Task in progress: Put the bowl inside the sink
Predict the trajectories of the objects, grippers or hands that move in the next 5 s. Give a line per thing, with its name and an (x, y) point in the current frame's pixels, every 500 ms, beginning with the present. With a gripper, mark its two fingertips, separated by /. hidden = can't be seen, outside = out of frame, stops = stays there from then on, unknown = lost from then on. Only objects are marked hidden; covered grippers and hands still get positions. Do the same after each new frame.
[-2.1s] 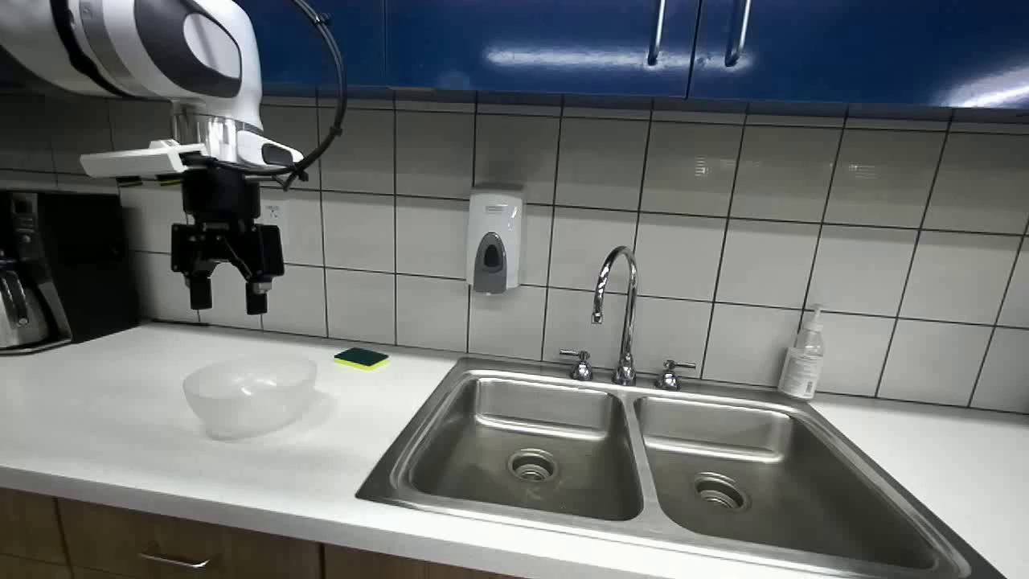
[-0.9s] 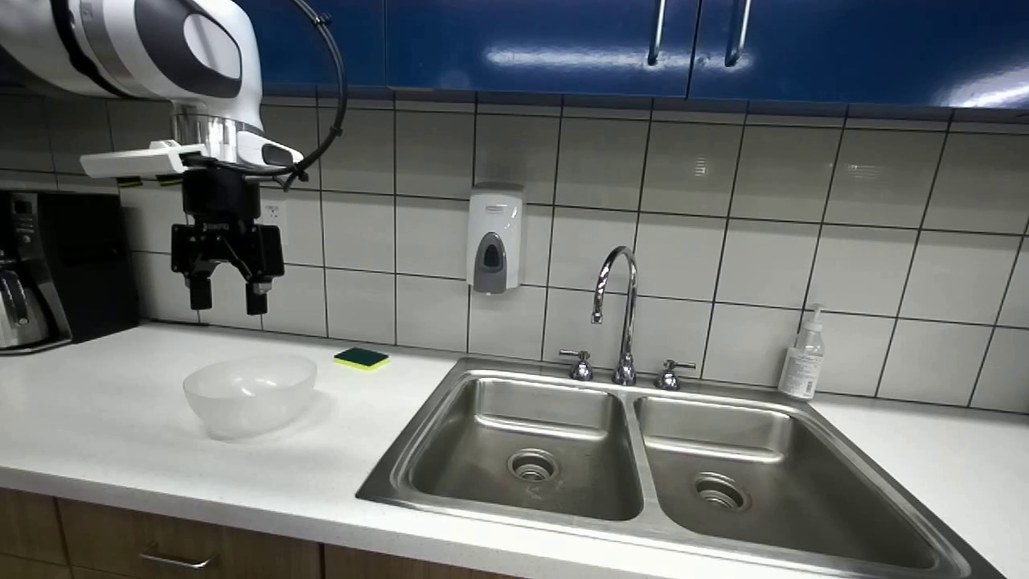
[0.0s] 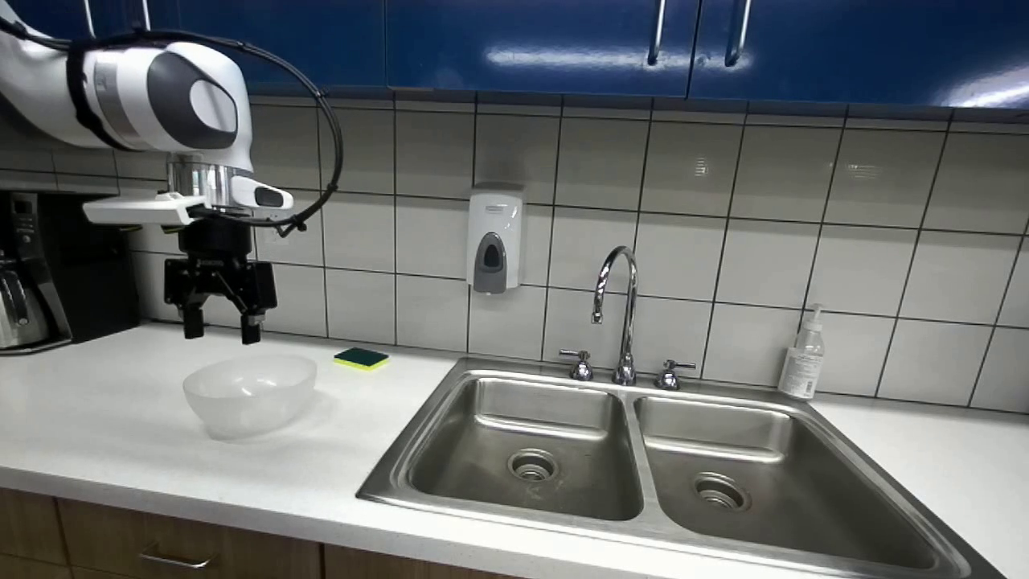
translucent plastic bowl: (251, 396) (251, 396) (251, 396) (251, 396) (251, 396) (251, 396) (251, 396) (251, 396) (259, 392) (272, 387) (301, 375)
gripper: (252, 342)/(197, 338) (256, 355)/(204, 351) (263, 351)/(216, 348) (240, 344)/(194, 341) (229, 355)/(183, 352) (221, 366)/(175, 366) (231, 378)/(187, 378) (233, 381)/(194, 380) (227, 384)/(213, 384) (230, 379)/(228, 379) (262, 357)/(260, 357)

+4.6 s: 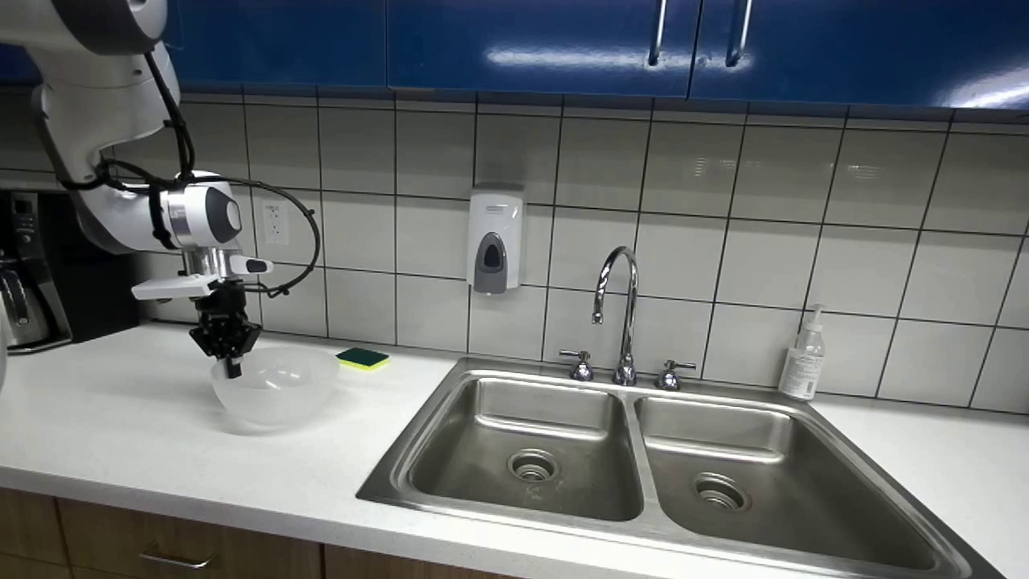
translucent plastic bowl: (275, 386) (308, 372) (341, 358) (389, 351) (460, 357) (511, 368) (542, 387) (558, 410) (556, 432) (553, 446) (550, 460)
gripper: (235, 376)/(232, 376) (268, 353)/(266, 353) (294, 340)/(292, 341) (350, 344)/(348, 344) (422, 351)/(419, 352) (462, 357)/(460, 357) (498, 378)/(496, 378) (511, 403)/(509, 403) (506, 425)/(503, 425) (502, 448)/(499, 448) (501, 453)/(499, 453)

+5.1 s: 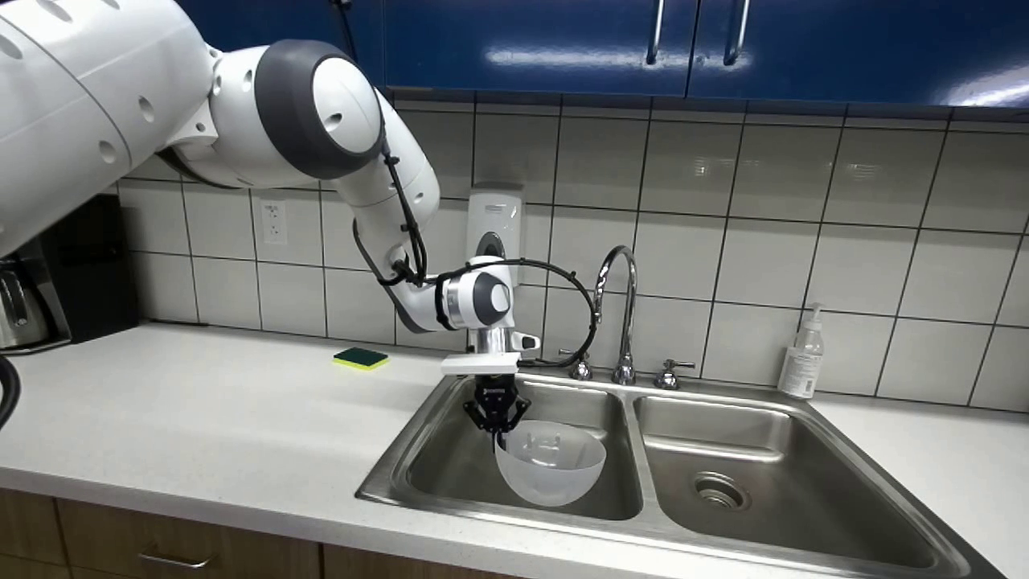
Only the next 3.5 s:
gripper: (502, 454)/(498, 454) (513, 450)/(485, 450) (526, 420)/(482, 422) (536, 393)/(491, 394) (534, 378)/(488, 377) (492, 383)/(442, 379) (438, 394)/(381, 389) (399, 400)/(337, 394)

